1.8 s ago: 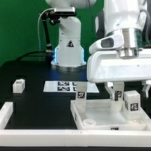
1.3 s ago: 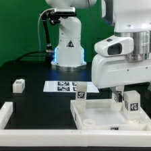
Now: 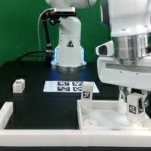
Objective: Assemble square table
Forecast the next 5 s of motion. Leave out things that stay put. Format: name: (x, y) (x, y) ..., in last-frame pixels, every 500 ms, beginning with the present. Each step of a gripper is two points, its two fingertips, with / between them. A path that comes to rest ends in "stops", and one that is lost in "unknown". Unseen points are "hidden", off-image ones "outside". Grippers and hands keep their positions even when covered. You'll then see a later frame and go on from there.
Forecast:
white table leg: (135, 109) (139, 110) (137, 111) (137, 111) (137, 112) (137, 112) (139, 112) (140, 112) (140, 112) (139, 112) (137, 112)
gripper: (131, 103)/(141, 106) (142, 105)/(147, 109) (130, 103)/outside (122, 105)/(150, 107) (126, 108)/(150, 110) (134, 107)/(146, 110) (144, 109)/(148, 113) (138, 105)/outside (130, 107)/outside (123, 108)/(147, 110) (131, 108)/(143, 110)

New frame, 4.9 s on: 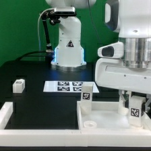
white table leg: (137, 112) (141, 111) (139, 113) (139, 113) (139, 113) (140, 112) (140, 112) (139, 112) (138, 113) stops
gripper: (130, 108)/(142, 110) (139, 107)/(144, 111) (142, 107)/(145, 112) (131, 105)/outside (127, 106)/outside (135, 106)/(148, 109) (136, 106)/(142, 110) (138, 105)/(145, 110) (132, 108)/outside (127, 109)/outside (132, 110)/(145, 112)

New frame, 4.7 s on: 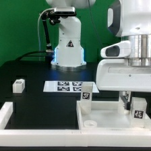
white table leg: (138, 113) (138, 114) (139, 114) (139, 114) (139, 114) (138, 114) (139, 114) (139, 114) (138, 114) (134, 113) (134, 113)
gripper: (132, 110)/(150, 111) (130, 110)/(142, 112) (132, 108)/(136, 112) (137, 109)/(133, 112) (138, 107)/(136, 113) (131, 108)/(144, 114) (131, 107)/outside (137, 108)/(145, 111) (141, 109)/(139, 113) (138, 108)/(133, 114) (119, 93)/(116, 97)

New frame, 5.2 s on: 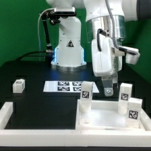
gripper: (114, 91)/(110, 95) (111, 91)/(110, 95) (63, 75)/(69, 73) (58, 76)/(73, 74) (22, 85)/(41, 86) (19, 85)/(42, 86) (12, 86)/(33, 87) (7, 86)/(28, 85) (8, 82)/(28, 81) (6, 85)/(25, 83) (8, 86)/(26, 84)

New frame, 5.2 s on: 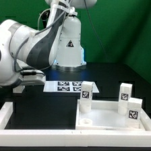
white table leg: (19, 86) (19, 86) (20, 86) (26, 76) (30, 69) (49, 67) (54, 73) (72, 80) (77, 88) (88, 99) (90, 103)
gripper: (12, 85)/(29, 84) (15, 85)/(24, 85) (16, 85)/(23, 85) (23, 75)/(31, 73) (24, 71)/(33, 69) (45, 69)/(56, 68) (42, 70)/(53, 70) (71, 84)/(84, 84) (69, 84)/(82, 85) (84, 100)/(97, 101) (85, 102)/(97, 103)

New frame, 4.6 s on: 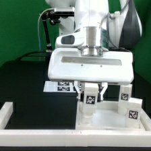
white table leg: (134, 113) (134, 113) (134, 113) (134, 113) (136, 112) stops
white table leg: (90, 102) (90, 104) (84, 103) (86, 105) (90, 108) (91, 110) (91, 110) stops
gripper: (84, 100)/(96, 101) (84, 103)/(96, 103) (77, 101)/(88, 101) (79, 104)/(90, 104) (84, 111)/(96, 111) (85, 111)/(97, 111) (78, 111)/(104, 111) (77, 109)/(104, 108) (84, 108)/(111, 105) (77, 112)/(104, 108) (84, 110)/(95, 110)

